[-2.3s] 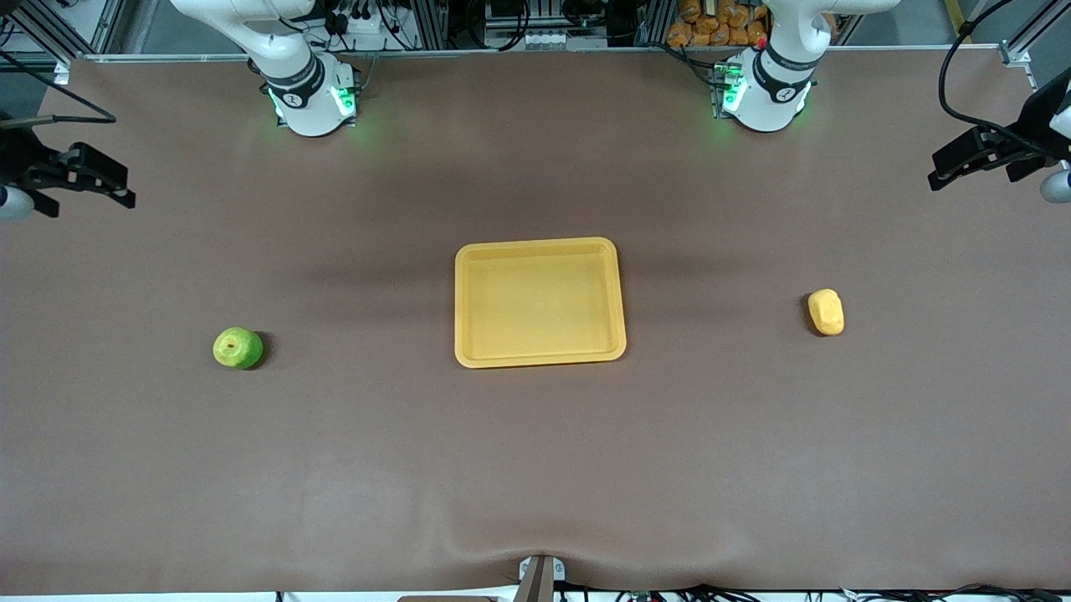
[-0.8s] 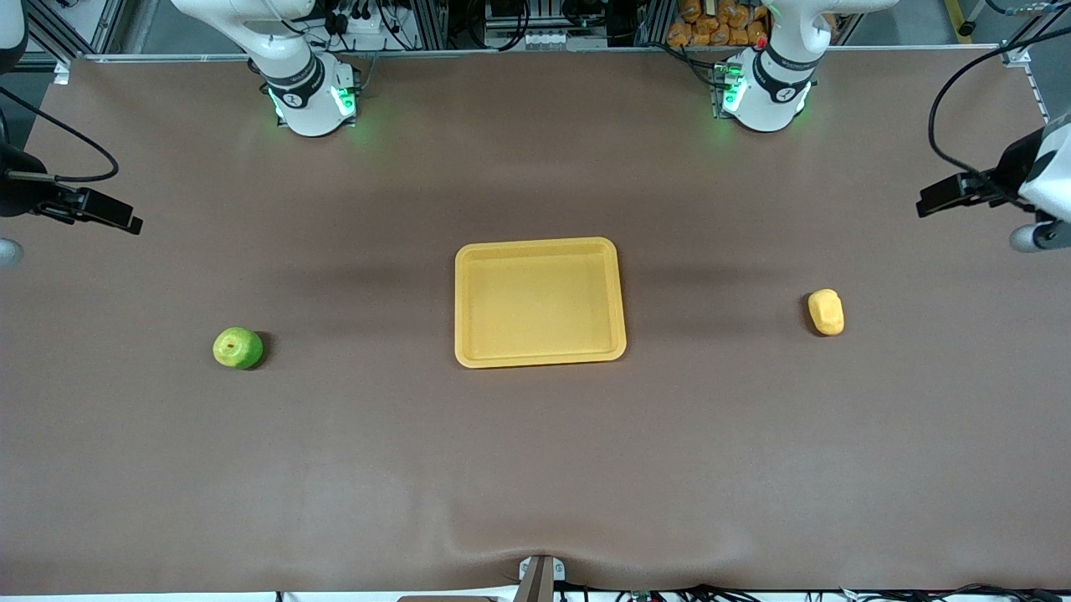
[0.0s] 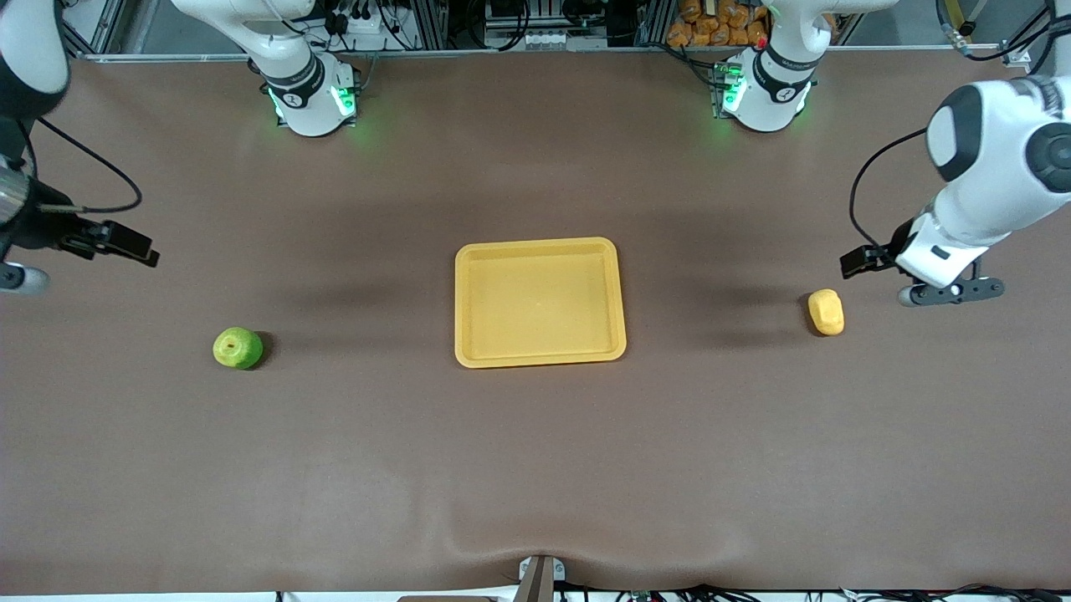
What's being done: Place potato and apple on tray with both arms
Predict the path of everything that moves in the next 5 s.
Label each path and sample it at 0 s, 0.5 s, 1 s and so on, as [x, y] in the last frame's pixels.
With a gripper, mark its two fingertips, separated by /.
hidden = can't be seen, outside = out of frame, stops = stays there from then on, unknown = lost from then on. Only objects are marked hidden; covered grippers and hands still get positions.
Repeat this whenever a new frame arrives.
green apple: [238, 348] [238, 348] [238, 348] [238, 348] [238, 348] [238, 348] [238, 351] [233, 355] [237, 362] [291, 361] [349, 353]
yellow potato: [825, 311] [825, 311] [826, 311] [828, 312] [831, 313] [819, 316] [772, 320] [693, 316] hidden hidden hidden
robot's left gripper: [855, 282]/[908, 276] [827, 299]/[874, 293] [815, 305]/[861, 300] [828, 316]/[869, 311] [830, 318]/[858, 314] [820, 322]/[843, 320] [767, 325]/[792, 326] [683, 318]/[710, 318] [603, 306]/[628, 303] [587, 311]/[610, 308] [582, 319]/[619, 313]
robot's right gripper: [97, 254]/[154, 261] [134, 283]/[186, 291] [151, 309]/[200, 315] [180, 333]/[225, 339] [201, 340]/[242, 348] [217, 340]/[256, 347] [224, 343]/[260, 349] [219, 353]/[255, 356] [212, 363]/[251, 358] [267, 370]/[306, 354] [346, 357]/[380, 333]

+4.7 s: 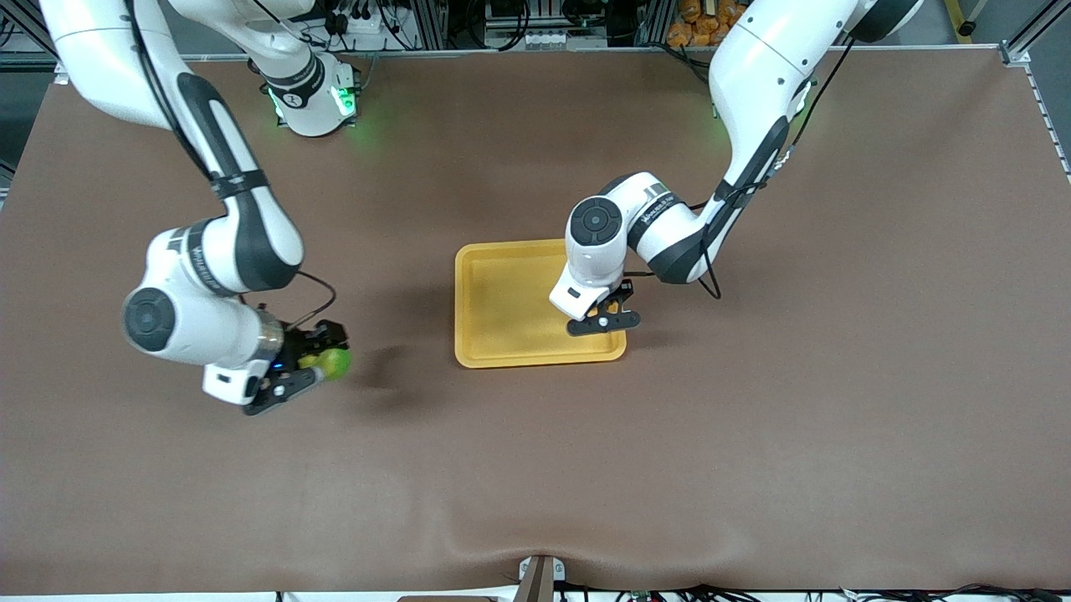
green apple: [325, 358] [368, 350] [415, 345] hidden hidden hidden [487, 309] stops
robot's left gripper: [587, 313]/[610, 310] [592, 328]/[638, 319] [689, 327]/[745, 314] [803, 303]/[862, 282] [891, 261]/[958, 243] [941, 236]/[1015, 223] [978, 205]/[1059, 194] [961, 192]/[1037, 182] [939, 189]/[1016, 182] [932, 188]/[1007, 182] [932, 188]/[1006, 182]
robot's right gripper: [306, 366]/[343, 346] [353, 360]/[382, 330] [404, 366]/[420, 326] [472, 341]/[477, 301] [480, 335]/[483, 296] [483, 331]/[486, 294] [482, 333]/[485, 290] [416, 355]/[429, 307] [272, 337]/[302, 286] [179, 307]/[225, 265] [129, 264]/[188, 244]

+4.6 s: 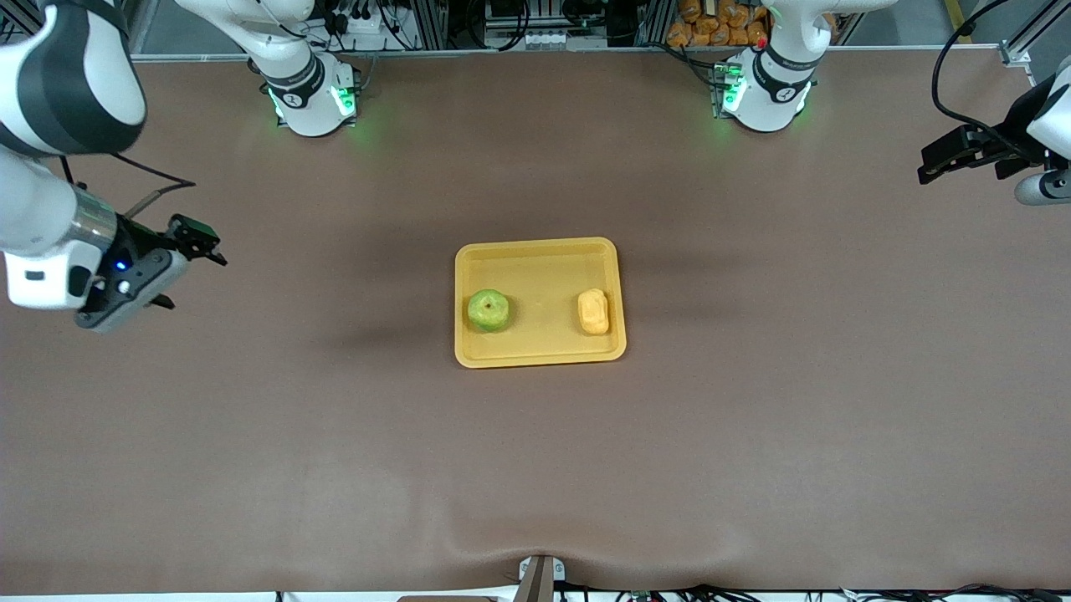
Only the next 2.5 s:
robot's right gripper: [173, 299]/[221, 260] [120, 261]/[179, 244] [90, 223]/[147, 223] [72, 222]/[133, 227] stops

